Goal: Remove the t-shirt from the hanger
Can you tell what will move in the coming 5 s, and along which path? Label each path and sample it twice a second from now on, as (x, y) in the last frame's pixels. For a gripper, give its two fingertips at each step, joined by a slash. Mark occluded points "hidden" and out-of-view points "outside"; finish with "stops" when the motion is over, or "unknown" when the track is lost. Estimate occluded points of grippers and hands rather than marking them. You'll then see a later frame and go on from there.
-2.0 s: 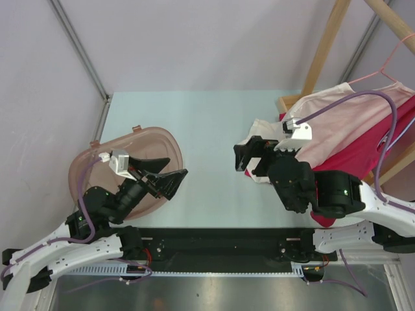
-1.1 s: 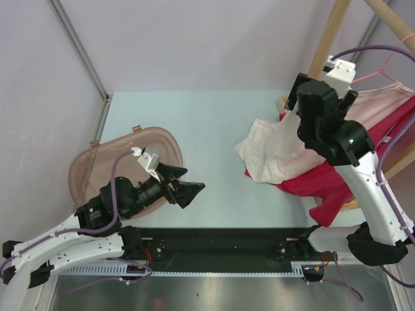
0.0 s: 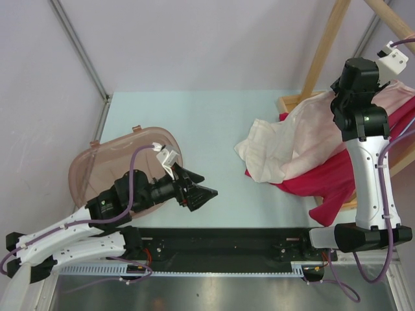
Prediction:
white t-shirt: (319, 133) (306, 140) (299, 133) (291, 134) (265, 144) (249, 153) (248, 157) (245, 158) (249, 163) (248, 166) (251, 167)
pink wire hanger: (378, 77) (379, 75) (363, 62) (342, 58) (264, 95) (232, 119) (227, 126) (228, 129) (233, 131) (238, 135) (242, 136)
robot's left gripper: (205, 179)/(218, 191) (207, 180)/(218, 193) (207, 180)/(218, 193) (207, 180)/(219, 192) (191, 151)/(206, 158) (215, 109)/(228, 121) (224, 106)/(238, 114) (232, 104)/(235, 106) (244, 109)/(244, 109) (250, 116)/(250, 116) (256, 116)/(257, 118)
robot's right gripper: (349, 80)/(361, 90) (353, 82)/(354, 84) (335, 76)/(335, 76) (329, 73)/(329, 73) (264, 108)/(265, 108) (239, 135)/(239, 135) (236, 139)/(236, 139) (237, 144)/(237, 143) (232, 143)/(243, 137) (237, 135)/(241, 132) (236, 136)/(236, 136)

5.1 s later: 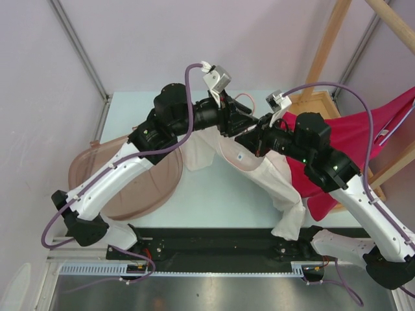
white t-shirt: (252, 167) (262, 169) (264, 170) (262, 170) (263, 175) (265, 177) (265, 179) (254, 174) (233, 158) stops
pink wire hanger: (243, 136) (253, 139) (254, 140) (256, 142) (263, 154) (267, 162) (267, 147) (249, 110) (294, 100) (306, 129) (313, 139)
robot's left gripper: (252, 112)/(259, 121) (203, 123)/(219, 137) (218, 137)/(234, 146) (228, 133)/(228, 133) (217, 123)/(217, 123) (215, 123)/(215, 123) (221, 135)/(221, 135) (223, 140)/(223, 140) (202, 103)/(202, 103) (241, 133)/(248, 135) (243, 158)/(260, 169)
robot's right gripper: (236, 137)/(236, 137) (246, 141)/(246, 140) (248, 140)/(248, 140) (251, 144)/(251, 144) (264, 158)/(264, 158) (264, 166)/(264, 166) (271, 151)/(271, 151) (245, 98)/(245, 98) (296, 87)/(296, 87) (308, 111)/(308, 111) (314, 124)/(314, 124)

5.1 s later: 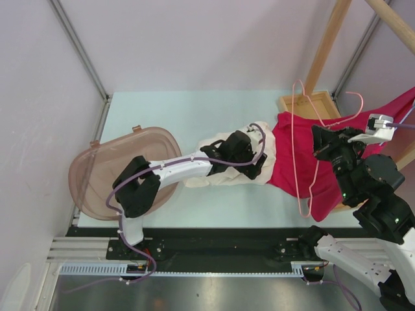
white t-shirt: (230, 159) (230, 158) (230, 157) (226, 156) (202, 144) (162, 141) (136, 158) (135, 170) stops
pink wire hanger: (314, 141) (308, 143) (306, 145) (312, 148) (314, 148) (304, 145) (299, 145) (299, 147) (297, 148) (292, 151) (291, 152)
robot's left gripper: (243, 160)/(260, 172) (240, 166)/(250, 184) (243, 168)/(245, 171) (237, 146)/(237, 146) (203, 117)/(203, 117) (137, 98)/(137, 98) (105, 146)/(106, 145) (110, 165)/(119, 151) (131, 148)/(149, 135) (220, 153)/(234, 168) (258, 170)/(270, 197)
robot's right gripper: (314, 125)/(314, 125) (310, 127)/(310, 127) (308, 129)/(308, 129) (316, 131)/(316, 131) (314, 131)/(314, 131) (302, 126)/(302, 126) (301, 127)/(301, 127) (299, 130)/(299, 130) (296, 130)/(296, 130) (288, 132)/(288, 132) (293, 137)/(293, 137)

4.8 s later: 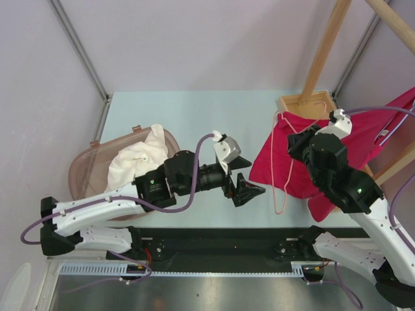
pink wire hanger: (290, 152) (292, 151) (293, 149) (289, 141) (281, 132) (280, 130) (278, 129) (268, 122) (261, 110) (276, 70) (308, 47)
robot's left gripper: (251, 164)/(264, 188) (269, 179)/(282, 207) (265, 174)/(280, 194) (266, 176)/(266, 176) (241, 167)/(241, 167) (246, 169)/(246, 169) (246, 168)/(246, 168) (239, 164)/(239, 164) (206, 160)/(225, 171) (190, 164)/(209, 177) (191, 169)/(208, 183)
robot's right gripper: (290, 136)/(290, 136) (297, 138)/(297, 138) (298, 138)/(298, 138) (296, 137)/(300, 140) (269, 140)/(288, 147) (242, 147)/(250, 149) (233, 151)/(235, 151) (227, 149)/(228, 149) (221, 138)/(222, 138) (231, 96)/(232, 96) (261, 51)/(261, 52)

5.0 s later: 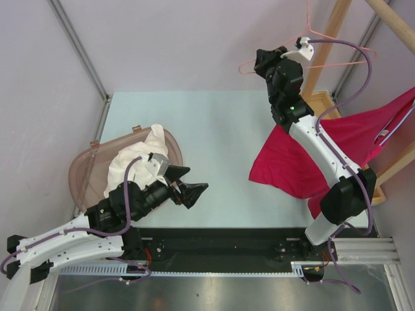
pink wire hanger: (308, 47) (324, 44) (333, 42) (332, 40) (341, 40) (346, 40) stops
red t-shirt: (327, 152) (327, 152) (327, 152) (327, 152) (327, 152) (327, 152) (327, 152) (327, 152) (323, 152) (315, 150) (308, 147)
blue wire hanger: (397, 124) (397, 124) (398, 125) (399, 125) (399, 125) (398, 124) (398, 124) (398, 123) (399, 116) hidden (383, 81)
robot's left gripper: (191, 169)/(208, 183) (200, 165)/(217, 181) (201, 160)/(219, 177) (202, 160)/(220, 177) (199, 162)/(216, 179) (202, 170)/(217, 189) (213, 174)/(226, 194) (219, 177)/(232, 197) stops
robot's right gripper: (261, 51)/(261, 52) (290, 33)/(290, 33) (300, 25)/(300, 25) (294, 29)/(295, 34) (287, 41)/(299, 63) (260, 88)/(288, 94) (321, 101)/(353, 110) (370, 112)/(400, 134) (372, 113)/(397, 132) (382, 114)/(386, 116) (383, 96)/(383, 96)

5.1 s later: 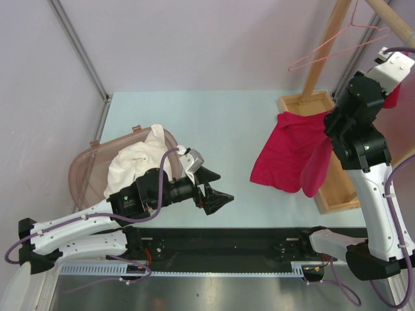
red t-shirt: (307, 146) (294, 147) (275, 152) (247, 144) (246, 149) (248, 154) (252, 159) (254, 162) (255, 163) (251, 163) (245, 163)
blue wire hanger: (383, 81) (340, 78) (277, 100) (232, 111) (230, 114) (232, 118) (241, 130) (251, 142) (260, 140) (259, 126) (246, 107)
robot's left gripper: (221, 177)/(233, 196) (222, 175)/(235, 194) (218, 173)/(232, 191) (200, 150)/(220, 159) (195, 117)/(210, 122) (201, 115)/(207, 117) (208, 110)/(208, 110) (209, 102)/(209, 102) (213, 99)/(213, 99) (216, 104)/(216, 104) (224, 114)/(224, 114)
robot's right gripper: (375, 87)/(375, 87) (335, 87)/(335, 87) (272, 110)/(272, 110) (241, 117)/(241, 117) (238, 123)/(238, 123) (240, 129)/(240, 129) (250, 141)/(250, 141) (261, 153)/(261, 153) (270, 159)/(270, 159) (267, 146)/(267, 146) (248, 116)/(248, 116)

